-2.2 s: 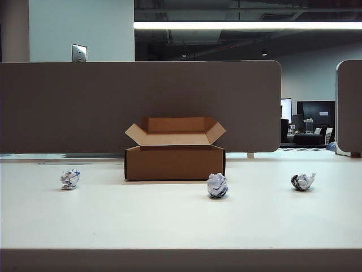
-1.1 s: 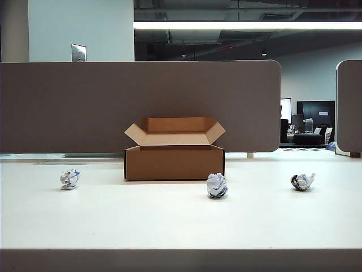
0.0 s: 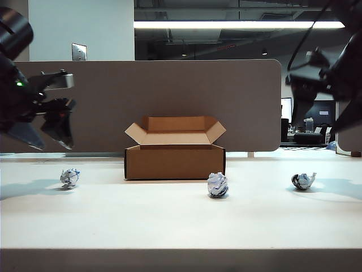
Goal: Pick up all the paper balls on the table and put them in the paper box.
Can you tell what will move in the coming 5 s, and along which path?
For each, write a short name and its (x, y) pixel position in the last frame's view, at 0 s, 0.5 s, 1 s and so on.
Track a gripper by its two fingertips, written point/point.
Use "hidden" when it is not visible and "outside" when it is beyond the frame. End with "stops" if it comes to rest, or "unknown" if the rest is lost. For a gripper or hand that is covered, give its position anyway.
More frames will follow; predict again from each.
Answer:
crumpled paper ball with blue marks: (70, 179) (70, 179) (74, 179) (79, 180) (79, 180) (79, 180) (80, 180) (81, 180) (86, 177) (89, 169) (119, 146)
crumpled paper ball with black marks: (303, 182) (303, 182) (303, 182) (303, 182) (303, 182) (303, 182) (303, 182) (304, 181) (300, 178) (288, 168) (238, 126)
robot's left gripper: (41, 147)/(71, 147) (54, 167)/(83, 166) (71, 176)/(100, 172) (67, 179)/(97, 178) (64, 188)/(94, 187) (67, 186)/(96, 185) (72, 185)/(100, 184) (74, 186)/(99, 184) (81, 185)/(93, 184) (84, 184)/(91, 183) (126, 111)/(132, 110)
robot's right gripper: (293, 123)/(332, 130) (280, 142)/(319, 149) (286, 148)/(327, 154) (286, 151)/(328, 156) (289, 182)/(332, 186) (289, 181)/(327, 185) (288, 180)/(318, 184) (290, 186)/(310, 188) (298, 187)/(302, 187) (294, 185)/(297, 185) (228, 96)/(230, 97)

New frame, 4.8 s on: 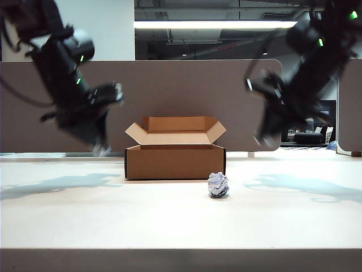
crumpled paper ball with blue marks: (101, 149) (140, 143) hidden hidden hidden hidden hidden hidden hidden hidden hidden
larger crumpled white paper ball: (218, 185) (218, 185) (218, 185) (218, 185) (218, 185) (218, 185) (218, 186) (217, 186) (218, 185) (225, 186) (224, 186)
crumpled paper ball with black marks: (264, 139) (209, 112) hidden hidden hidden hidden hidden hidden hidden hidden hidden
robot's left gripper: (99, 154)/(105, 153) (138, 104)/(155, 98) (138, 107)/(157, 98) (104, 119)/(126, 109) (79, 79)/(90, 72) outside (6, 6)/(13, 1) outside/(4, 14) (11, 7)/(19, 4) (10, 15)/(18, 12) (8, 17)/(16, 13)
robot's right gripper: (261, 144)/(263, 144) (198, 94)/(204, 98) (189, 90)/(208, 104) (211, 112)/(245, 126) (210, 143)/(243, 139) (203, 159)/(239, 156) (206, 180)/(236, 176) (204, 189)/(230, 186) (190, 134)/(197, 134) (197, 123)/(226, 124) (212, 188)/(245, 187)

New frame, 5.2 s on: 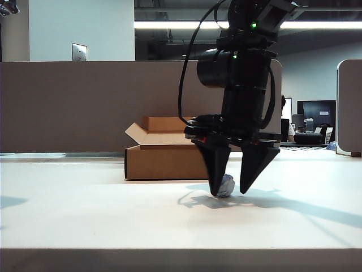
larger crumpled white paper ball: (224, 186) (223, 186) (203, 140) (181, 88) hidden hidden hidden hidden hidden hidden hidden
robot's left gripper: (8, 16)/(16, 13) (8, 16)/(16, 13) (8, 17)/(16, 14) (9, 16)/(16, 13) (9, 16)/(17, 13) outside outside outside outside outside outside
robot's right gripper: (213, 194)/(240, 193) (217, 189)/(226, 189) (217, 184)/(221, 184) (178, 80)/(181, 81) (175, 95)/(192, 97) outside outside outside outside outside outside

